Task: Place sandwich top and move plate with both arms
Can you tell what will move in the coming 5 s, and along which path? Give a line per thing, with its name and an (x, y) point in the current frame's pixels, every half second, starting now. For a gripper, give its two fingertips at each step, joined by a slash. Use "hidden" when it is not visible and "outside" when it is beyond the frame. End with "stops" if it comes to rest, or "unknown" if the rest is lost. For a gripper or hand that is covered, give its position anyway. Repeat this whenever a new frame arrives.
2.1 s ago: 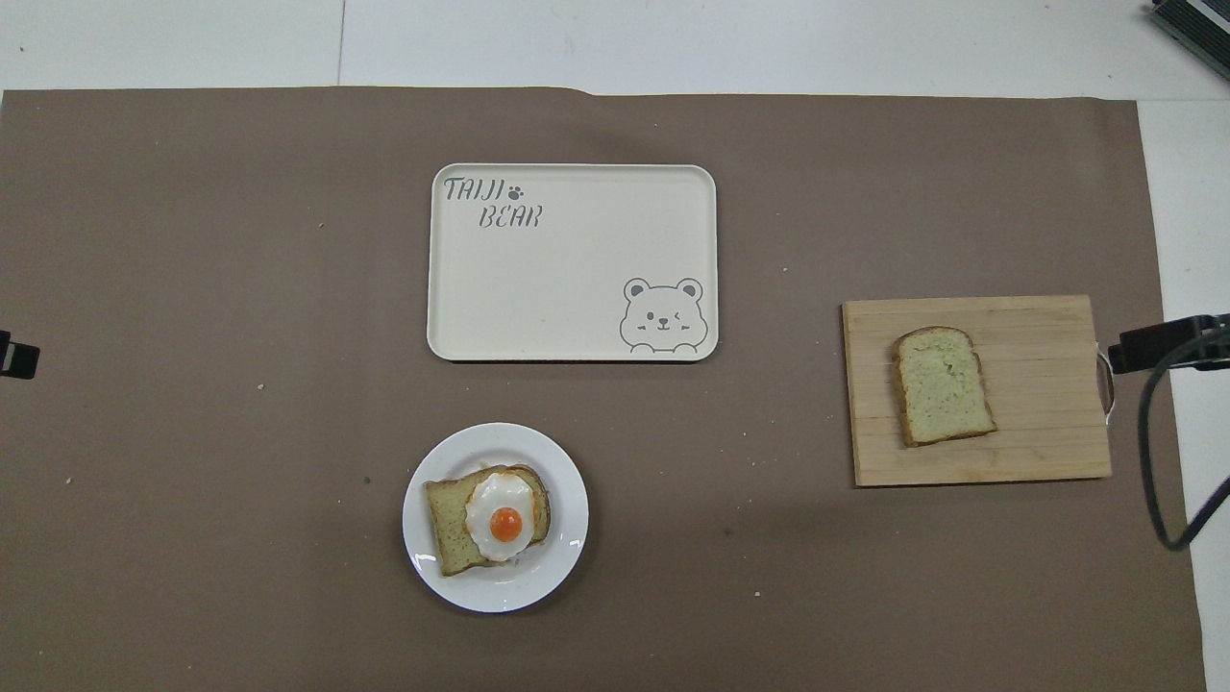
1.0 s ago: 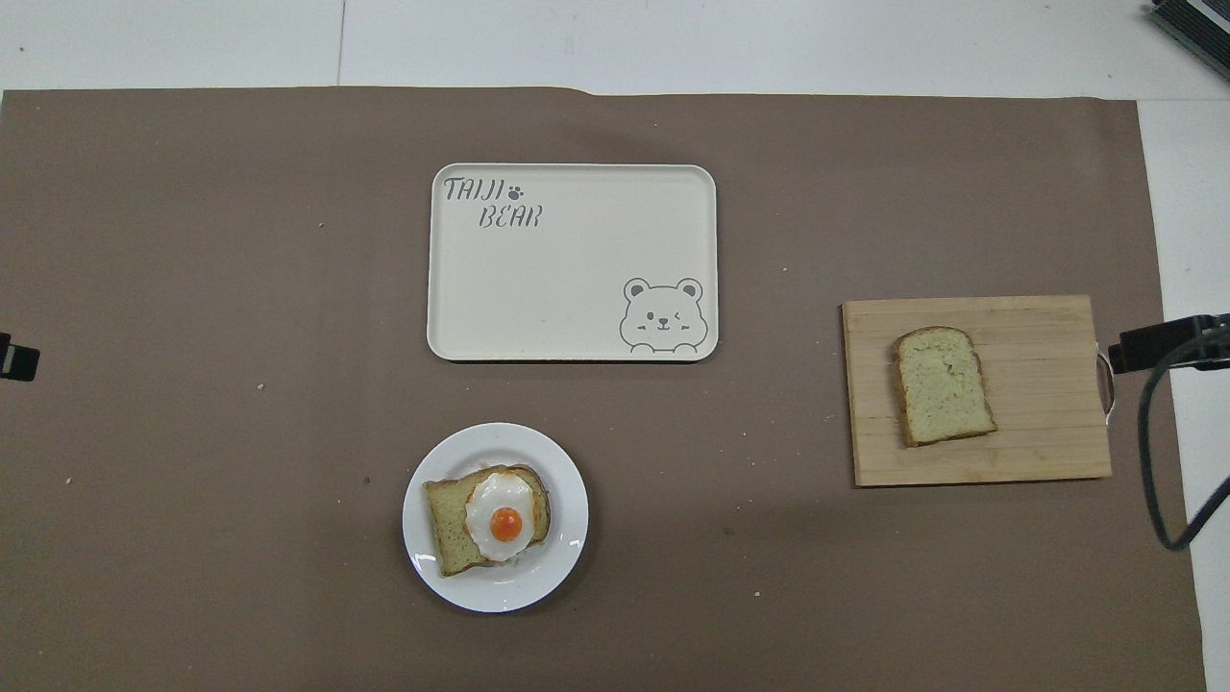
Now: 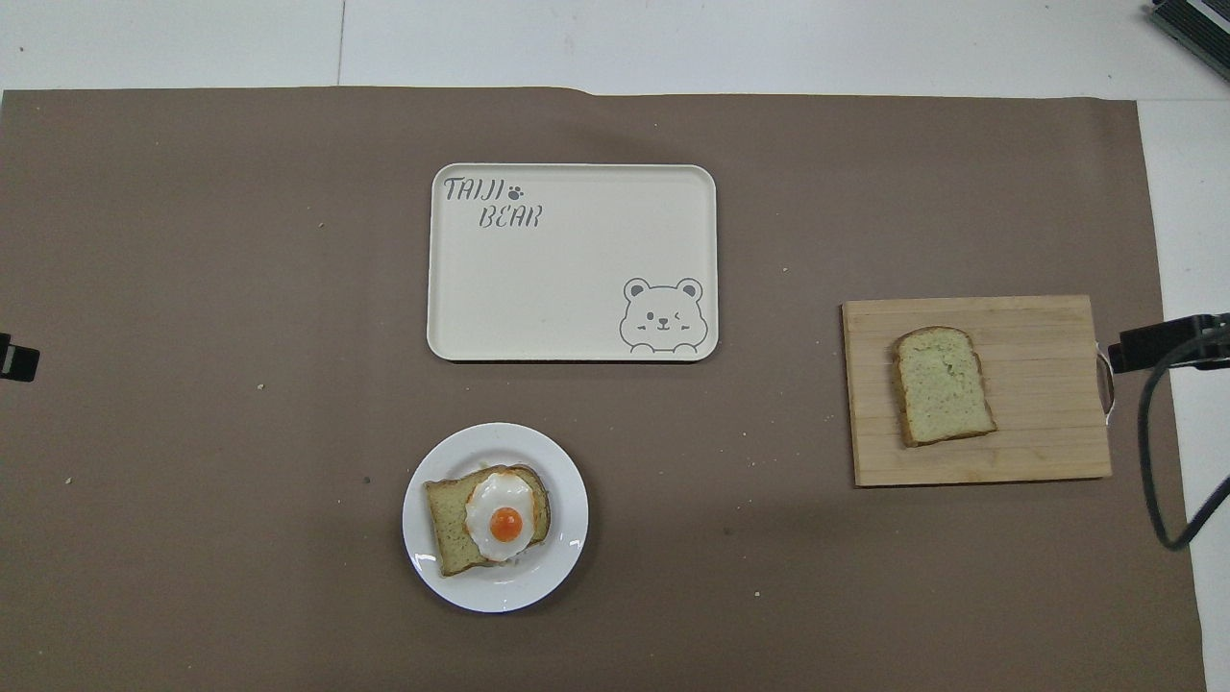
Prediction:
robot's right gripper: outside/(1121, 358) outside/(1124, 358) outside/(1124, 357) outside/(1124, 357) outside/(1123, 355) outside/(1126, 354) (1226, 354)/(1114, 360) (1132, 350)/(1039, 360) (1055, 351)/(978, 362) (1019, 361)/(950, 370) (1015, 370)/(951, 382)

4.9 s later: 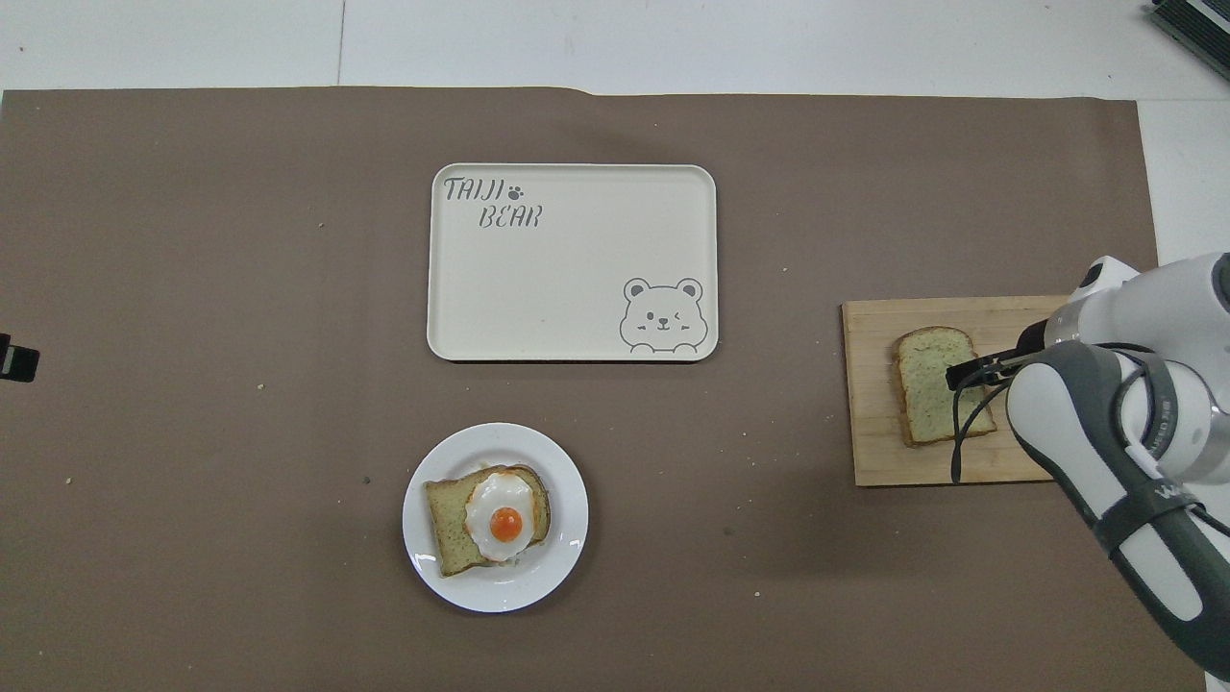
plain bread slice: (944, 386) (944, 386) (945, 385) (942, 385) (938, 386) (938, 386) (936, 388) (907, 392) (787, 428) (639, 479) (572, 494)
robot's right gripper: (1018, 367)/(953, 380) (997, 381)/(937, 392) (974, 383)/(942, 389) (969, 383)/(948, 387) (966, 384)/(961, 384) (972, 379)/(968, 380) (985, 374)/(981, 375) (884, 392)/(880, 393) (796, 425)/(792, 426) (672, 473)/(667, 473) (582, 500)/(577, 500)

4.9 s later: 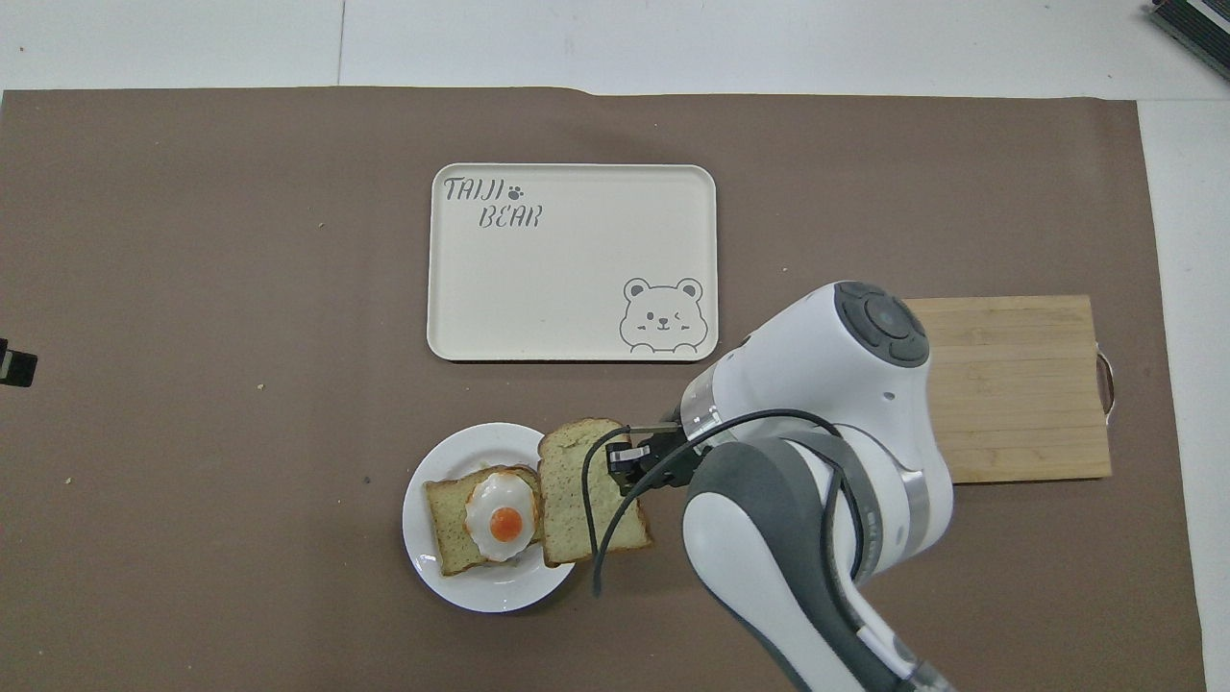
plain bread slice: (590, 492) (530, 499) (511, 489) stops
robot's left gripper: (19, 370)/outside (20, 371)/outside (22, 371)/outside (26, 378)/outside (30, 381)/outside (20, 381)/outside (69, 393)/outside (170, 480)/(71, 454) (263, 466)/(186, 453) (314, 441)/(254, 444) (320, 475)/(279, 469)
robot's right gripper: (605, 492)/(600, 492) (551, 497)/(545, 496) (545, 491)/(540, 491) (566, 490)/(536, 490) (643, 423)/(572, 429) (749, 350)/(678, 352) (863, 335)/(785, 329) (1007, 338)/(919, 320) (1138, 342)/(1039, 334) outside/(1120, 335) (1224, 343)/(1112, 338)

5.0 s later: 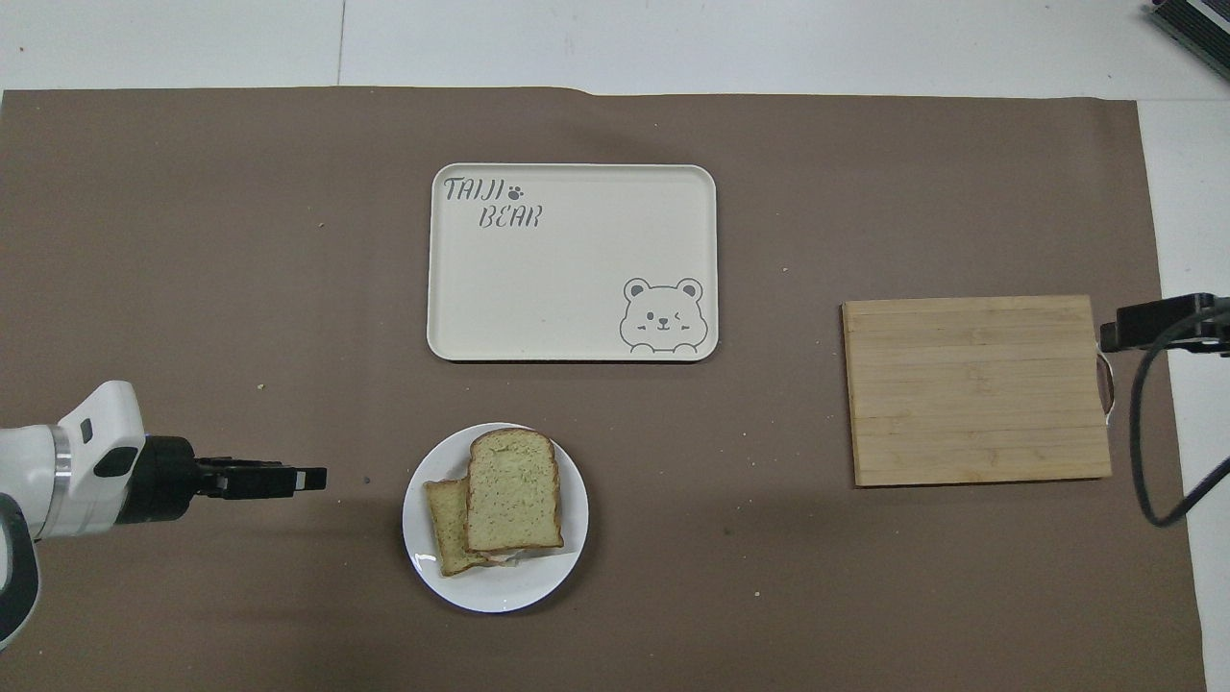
plain bread slice: (515, 490) (515, 490) (515, 490) (515, 490) (515, 490) (515, 489) (522, 491) (510, 446) (537, 338) (572, 251) (582, 227)
white plate with egg toast: (496, 517) (496, 517) (496, 517) (496, 517) (496, 517) (496, 517) (503, 520) (492, 474) (515, 368) (547, 278) (561, 252)
robot's left gripper: (320, 474)/(278, 469) (352, 486)/(333, 484) (377, 502)/(363, 499) (393, 515)/(378, 511) (416, 511)/(405, 510) (416, 515)/(415, 515) (421, 519)/(421, 519) (409, 491)/(408, 491) (415, 367)/(415, 367) (490, 267)/(489, 268) (485, 252)/(483, 252)

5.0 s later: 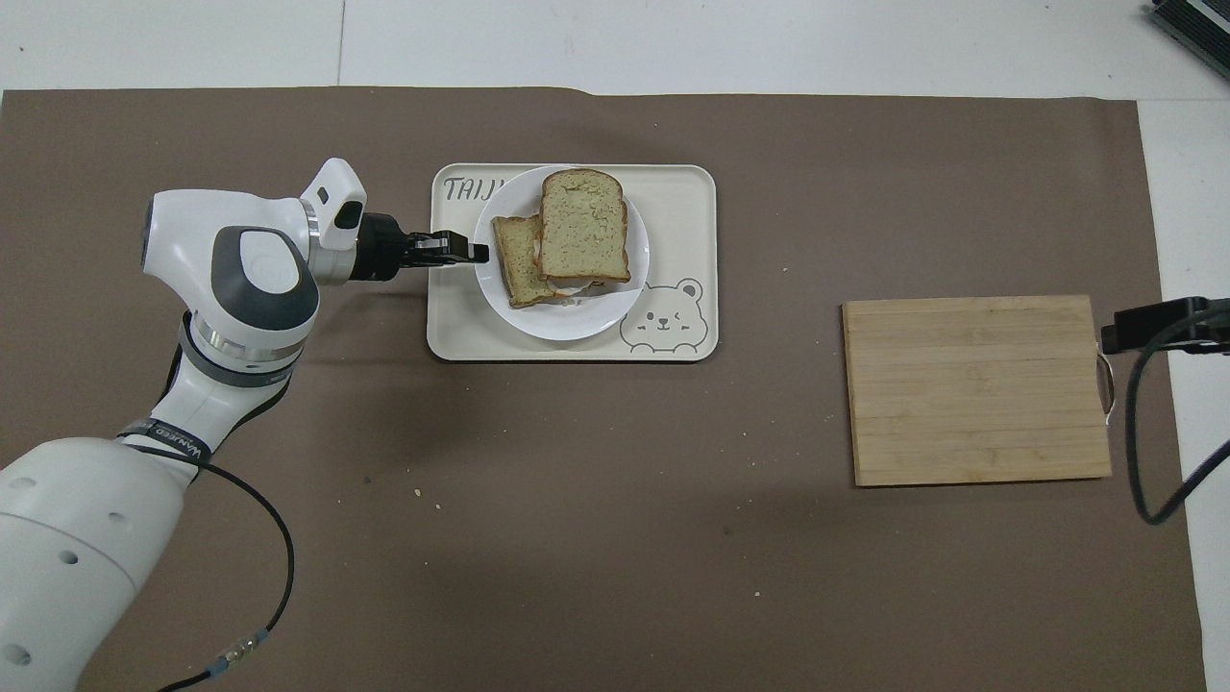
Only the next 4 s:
robot's left gripper: (485, 252)/(483, 252) (457, 240)/(423, 242) (353, 274)/(288, 259) (113, 303)/(22, 284) outside outside outside outside outside

